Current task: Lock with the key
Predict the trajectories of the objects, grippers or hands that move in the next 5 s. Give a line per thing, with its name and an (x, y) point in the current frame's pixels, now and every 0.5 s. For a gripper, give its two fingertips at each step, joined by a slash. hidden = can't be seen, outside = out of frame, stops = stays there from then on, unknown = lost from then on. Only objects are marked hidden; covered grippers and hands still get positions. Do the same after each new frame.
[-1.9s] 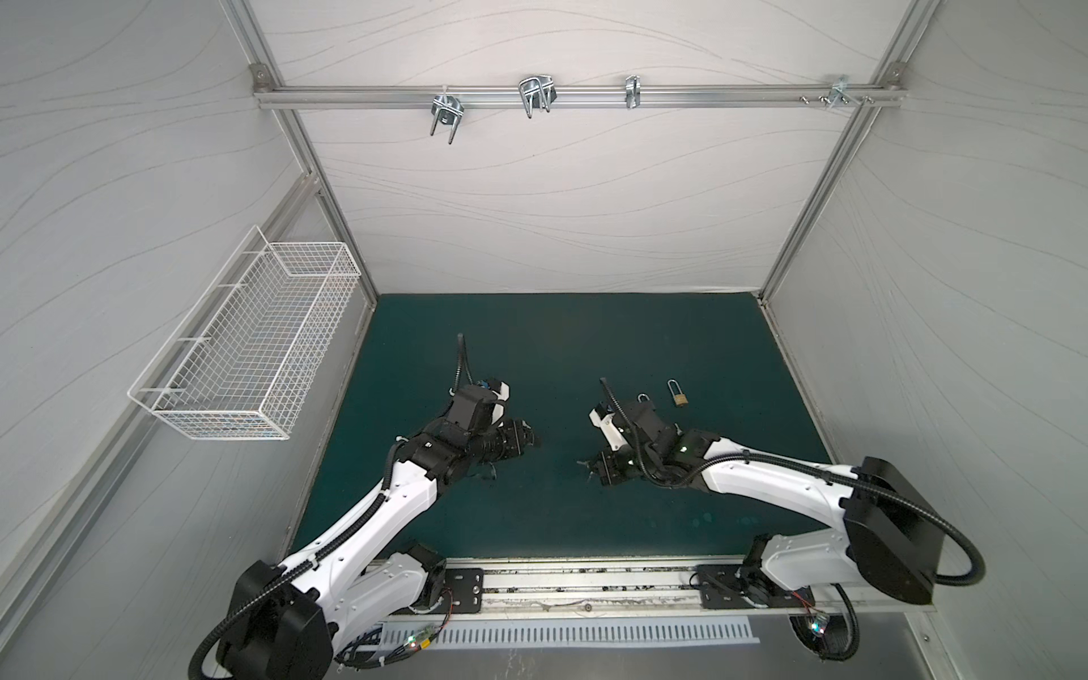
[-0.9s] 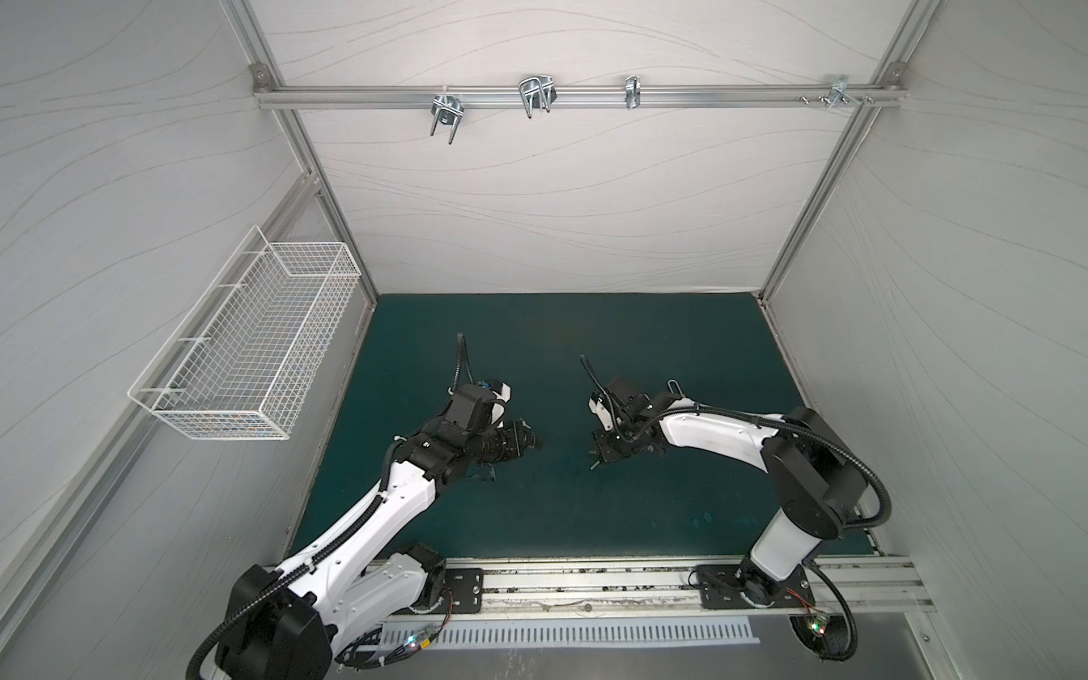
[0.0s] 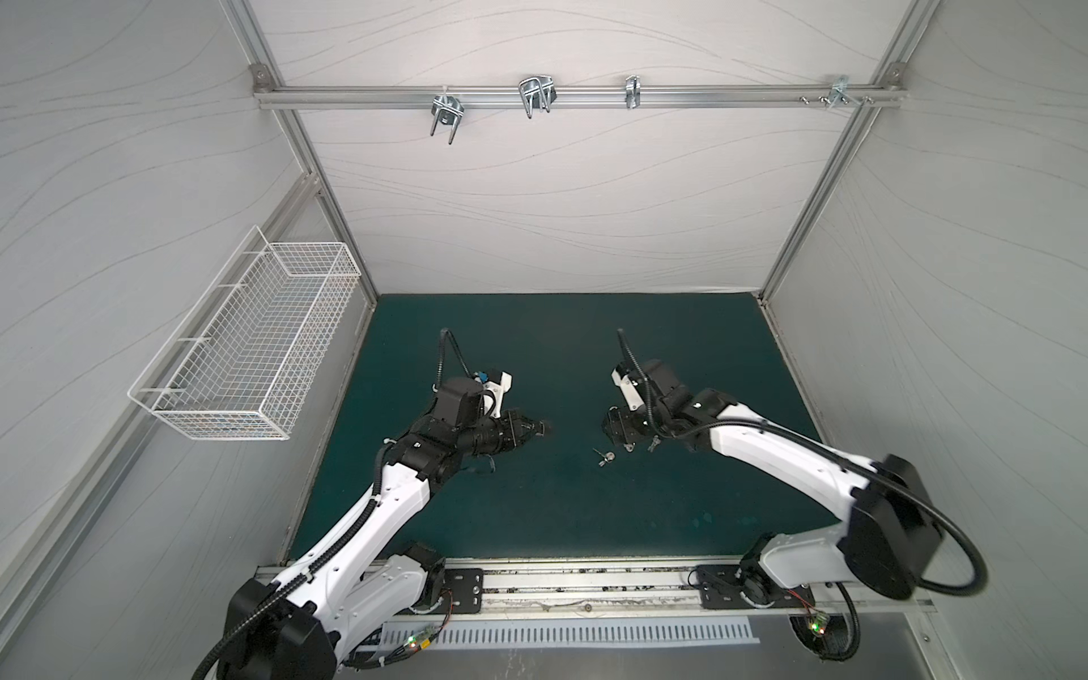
black padlock: (544, 428) (564, 423) (578, 427) (579, 426) (579, 425) (580, 424) (584, 423) (595, 427) (595, 424) stops
left gripper: (542, 425)/(541, 432) (563, 420)/(563, 427) (573, 423)/(573, 430) (574, 423)/(574, 429) (576, 422)/(576, 429) (577, 420)/(576, 429) (570, 419)/(567, 433) (548, 427)/(545, 443) (537, 432)/(533, 449) stops
right gripper: (605, 427)/(612, 440) (614, 422)/(619, 439) (583, 433)/(588, 457) (580, 431)/(585, 449) (577, 428)/(582, 440) (576, 425)/(581, 433) (584, 425)/(587, 431) (595, 429)/(599, 435) (594, 426)/(598, 432) (587, 421)/(596, 431) (579, 421)/(594, 436)

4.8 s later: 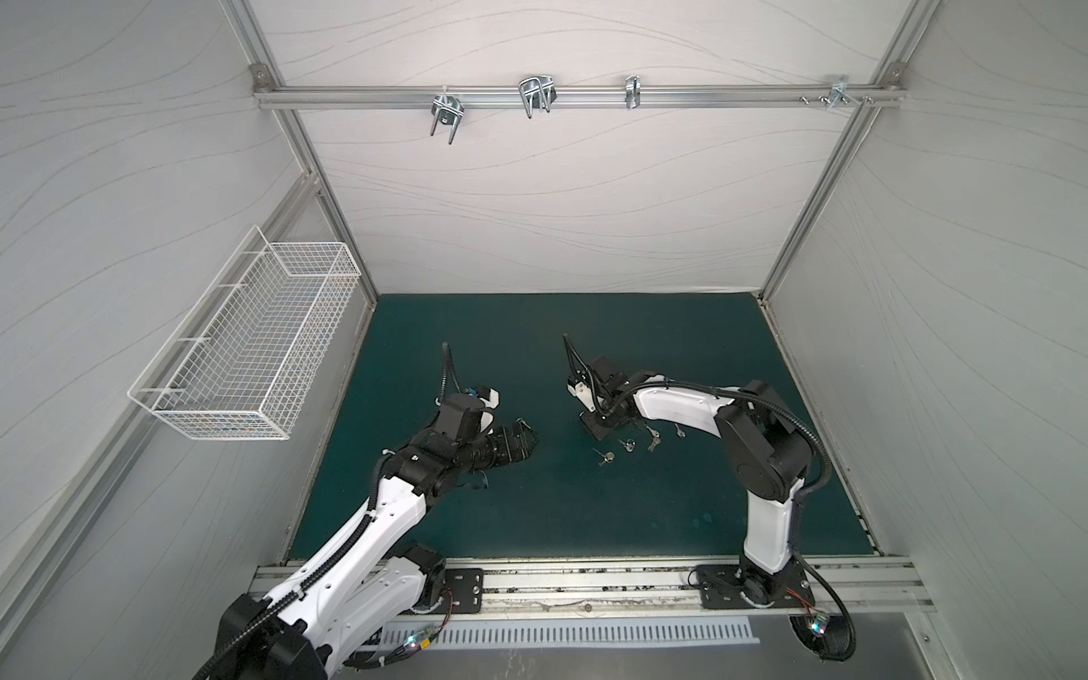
left gripper: (534, 435)/(530, 452) (526, 438)/(521, 454) (518, 442)/(512, 455) (517, 441)/(508, 452) (527, 433)/(512, 442) (537, 425)/(516, 432) (552, 427)/(529, 433) (554, 427)/(534, 436) (508, 418)/(504, 435) (486, 425)/(484, 440) (475, 424)/(472, 439)
right gripper: (583, 420)/(597, 435) (573, 422)/(589, 437) (563, 424)/(581, 439) (567, 427)/(586, 443) (590, 431)/(609, 449) (613, 436)/(633, 456) (619, 436)/(640, 458) (614, 439)/(635, 461) (575, 453)/(594, 467) (527, 441)/(542, 451) (518, 433)/(530, 445)

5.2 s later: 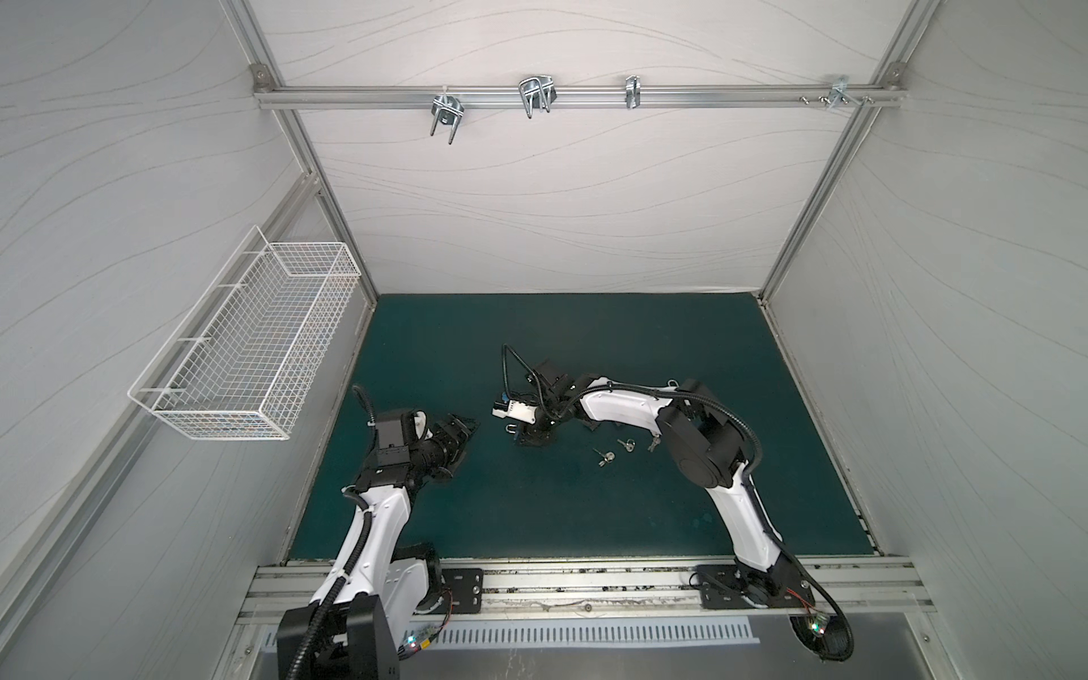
blue padlock: (515, 432) (515, 430) (524, 435) (552, 420) (596, 411) (605, 410) (602, 408) stops
left gripper: (471, 423)/(468, 439) (473, 423)/(469, 439) (476, 425)/(471, 440) (492, 409)/(489, 423) (523, 379)/(520, 390) (558, 368)/(553, 377) (581, 379)/(574, 388) (602, 394)/(593, 403) stops
right gripper: (515, 430)/(525, 442) (517, 432)/(522, 439) (525, 437)/(530, 444) (552, 424)/(556, 431) (596, 413)/(598, 420) (605, 410)/(607, 417) (601, 409)/(603, 416) stops

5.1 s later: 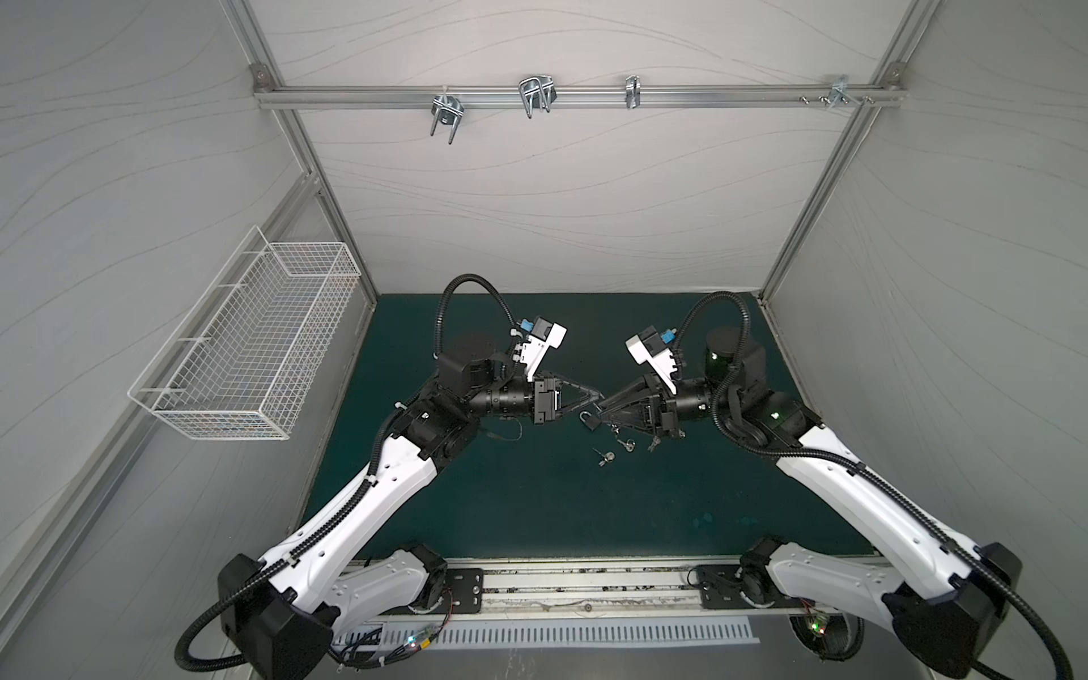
blue padlock: (597, 403) (596, 401) (593, 396) (588, 386) stops
silver keys of blue padlock: (612, 425) (611, 421) (609, 413) (603, 403) stops
left gripper: (600, 394)/(595, 399) (599, 390)/(594, 395) (593, 381)/(588, 386) (588, 372)/(583, 377) stops
right gripper: (597, 405)/(600, 413) (601, 399)/(602, 410) (615, 382)/(609, 403) (605, 378)/(593, 407) (602, 376)/(587, 402) (597, 379)/(583, 401) (588, 384)/(578, 405) (590, 384)/(585, 396) (596, 379)/(596, 387) stops

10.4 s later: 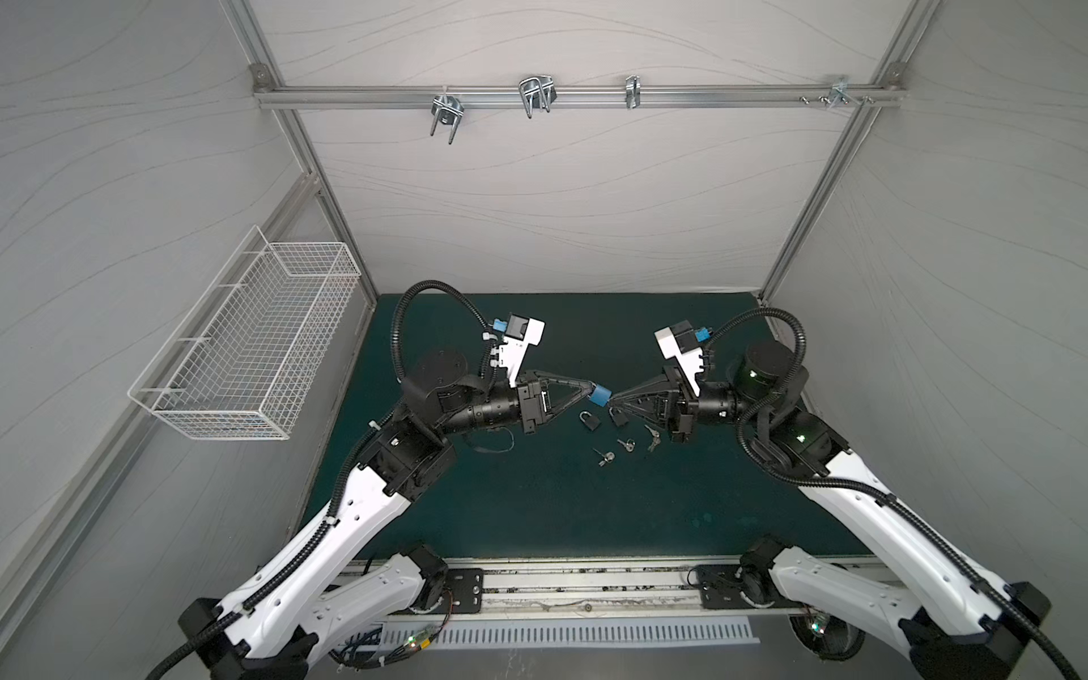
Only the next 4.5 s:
blue padlock: (597, 393) (600, 405) (598, 408) (592, 388) (593, 384) (593, 381) (594, 381) (596, 384) (581, 371) (558, 384)
silver keys of blue padlock: (614, 408) (617, 416) (615, 420) (605, 406) (612, 401) (610, 398) (611, 398) (613, 398) (620, 405) (602, 449)
left gripper: (593, 384)/(590, 391) (597, 396)/(593, 403) (595, 398)/(592, 405) (588, 379)/(585, 386) (590, 375)/(586, 382) (588, 372)/(585, 379) (589, 373)/(585, 380) (591, 375)/(588, 382) (576, 362)/(573, 371) (554, 377)/(551, 386)
right gripper: (610, 396)/(610, 403) (614, 406)/(614, 413) (610, 410)/(610, 416) (612, 401)/(612, 413) (608, 390)/(611, 415) (607, 384)/(605, 403) (606, 386)/(604, 398) (608, 389)/(608, 396) (615, 393)/(617, 401) (597, 433)/(600, 442)

